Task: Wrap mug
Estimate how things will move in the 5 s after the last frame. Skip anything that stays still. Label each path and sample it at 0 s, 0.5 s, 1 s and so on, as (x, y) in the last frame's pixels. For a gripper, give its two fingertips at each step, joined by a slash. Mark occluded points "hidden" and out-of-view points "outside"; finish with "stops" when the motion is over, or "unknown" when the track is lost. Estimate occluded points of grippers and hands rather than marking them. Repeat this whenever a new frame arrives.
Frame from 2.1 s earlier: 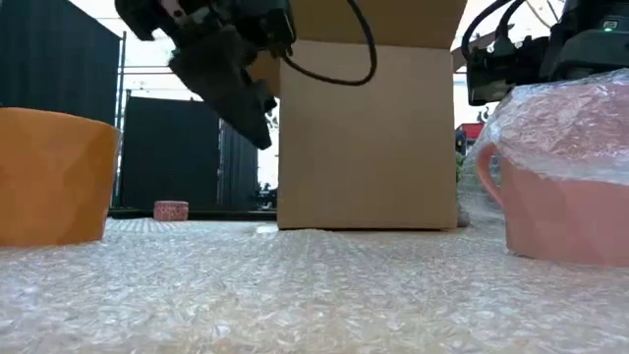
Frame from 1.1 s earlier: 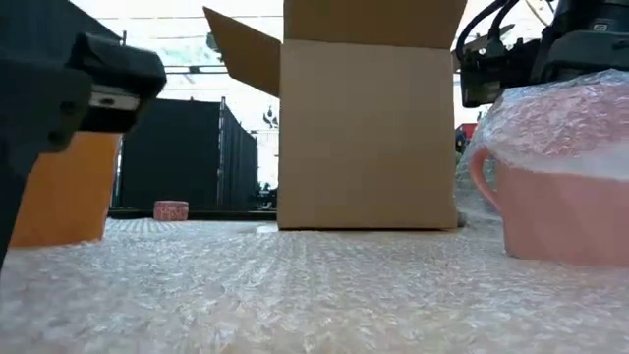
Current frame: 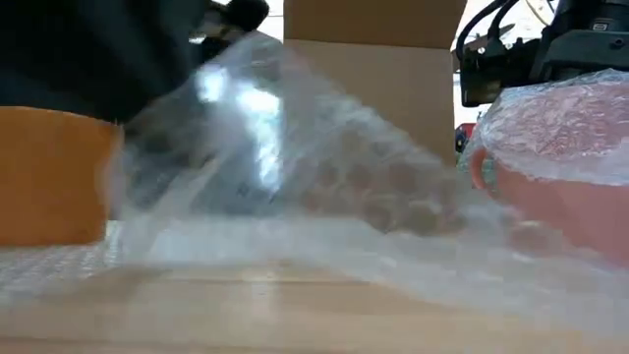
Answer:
bubble wrap sheet: (398, 187) (486, 140) (527, 150) (536, 164) (541, 164) (543, 162) (543, 162) (543, 162) (543, 164) (541, 175) (543, 176)
left gripper: (138, 206)/(155, 199) (527, 41)/(541, 34) (541, 68)/(547, 61) (529, 84)/(534, 78) (529, 87)/(533, 79) (531, 90)/(535, 83) (531, 90)/(535, 83) (532, 91)/(536, 84) (532, 93)/(536, 86) (526, 95)/(530, 87) (501, 82)/(508, 74)
right gripper: (573, 133)/(588, 133) (573, 133)/(588, 133) (573, 132)/(588, 132) (576, 130)/(591, 130) (580, 116)/(595, 116) (569, 73)/(585, 73) (556, 52)/(580, 52) (599, 22)/(624, 20) (574, 92)/(604, 92) (570, 119)/(593, 119) (570, 121)/(588, 121)

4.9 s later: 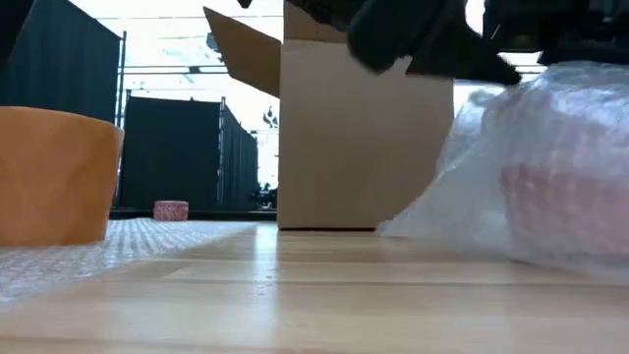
pink mug: (572, 172) (577, 171) (575, 172) (569, 174) (580, 178) (580, 172) (584, 178) (584, 179) (584, 178) (585, 174) (586, 170)
bubble wrap sheet: (543, 177) (543, 173) (539, 166) (531, 148) (539, 162) (541, 151) (545, 156) (545, 149) (546, 146) (546, 150) (546, 155)
left gripper: (514, 85)/(521, 77) (448, 72)/(455, 63) (460, 163)/(469, 151) (540, 94)/(549, 81) (530, 161)/(542, 148) (521, 134)/(533, 120) (519, 146)/(531, 132) stops
right gripper: (570, 121)/(588, 121) (570, 123)/(588, 123) (573, 113)/(591, 113) (580, 88)/(598, 88) (555, 109)/(573, 109) (560, 87)/(578, 87) (559, 81)/(580, 80) (522, 53)/(560, 48) (531, 16)/(600, 23) (554, 57)/(601, 62) (576, 99)/(602, 100)

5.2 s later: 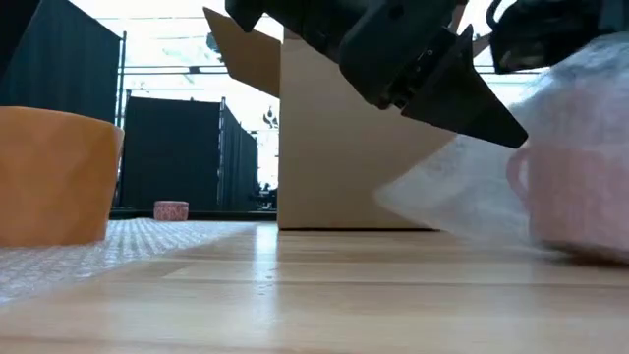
bubble wrap sheet: (546, 157) (547, 160) (548, 163) (548, 165) (548, 163) (555, 161) (558, 156) (561, 151) (563, 152) (563, 157) (563, 162)
left gripper: (517, 149)/(529, 137) (526, 176)/(537, 164) (535, 203)/(546, 191) (539, 222)/(550, 209) (535, 227)/(546, 214) stops
right gripper: (585, 115)/(602, 115) (587, 112)/(605, 112) (589, 110)/(607, 108) (587, 108)/(605, 106) (579, 106)/(598, 106) (570, 88)/(594, 88) (576, 96)/(597, 95) (581, 103)/(600, 101) (588, 106)/(606, 103) (565, 83)/(582, 77) (549, 79)/(565, 73)

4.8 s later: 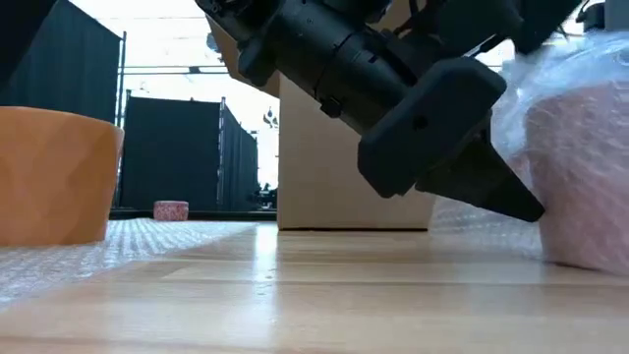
pink mug: (592, 177) (599, 177) (601, 178) (602, 178) (602, 178) (605, 174) (613, 163) (607, 176) stops
bubble wrap sheet: (562, 157) (565, 170) (566, 170) (566, 170) (566, 170) (567, 168) (571, 161) (569, 171) stops
left gripper: (534, 223)/(544, 210) (534, 223)/(545, 210) (534, 222)/(547, 209) (535, 221)/(547, 208) (534, 223)/(546, 210) (533, 225)/(545, 212) (533, 218)/(545, 206) (520, 207)/(531, 196) (530, 170)/(541, 161) (579, 63)/(588, 53) (602, 33)/(610, 23)
right gripper: (524, 50)/(539, 42) (586, 123)/(603, 119) (589, 128)/(607, 124) (597, 124)/(613, 120) (614, 95)/(626, 92) (598, 126)/(615, 122) (607, 119)/(623, 115) (607, 109)/(619, 105) (626, 84)/(627, 80) outside outside

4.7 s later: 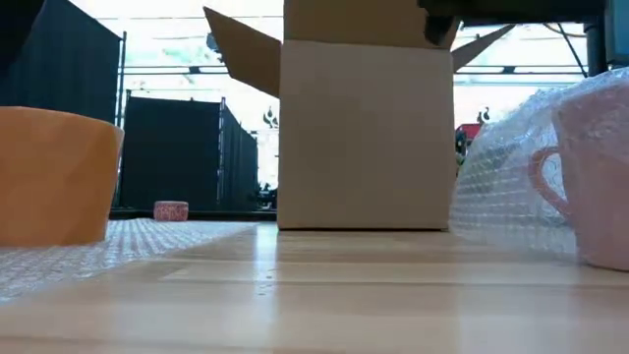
pink mug: (607, 176) (607, 176) (607, 176) (607, 176) (607, 176) (606, 176) (606, 177) (608, 179) (615, 179) (623, 176) (623, 175)
left gripper: (599, 20)/(606, 10) (604, 43)/(612, 32) (610, 65)/(618, 55) (615, 84)/(623, 72) (616, 83)/(626, 71) (618, 82)/(627, 70) (622, 86)/(627, 73) (626, 93)/(627, 80) (627, 99)/(627, 86) stops

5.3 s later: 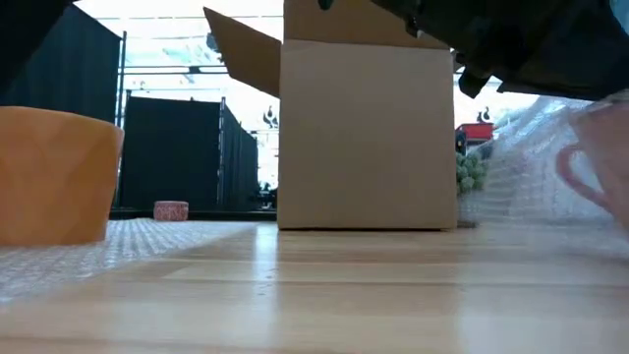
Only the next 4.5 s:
bubble wrap sheet: (578, 173) (589, 171) (590, 171) (591, 171) (606, 166) (602, 165) (586, 165) (562, 163) stops
left gripper: (627, 105)/(627, 91) (627, 105)/(627, 91) (627, 105)/(627, 91) (627, 105)/(627, 91) (627, 90)/(627, 77) (546, 165)/(553, 154) (487, 221)/(497, 211) (492, 215)/(502, 205) (455, 237)/(465, 229) (486, 191)/(494, 181)
right gripper: outside outside outside outside outside outside (625, 93)/(627, 88) (614, 110)/(627, 105) outside outside

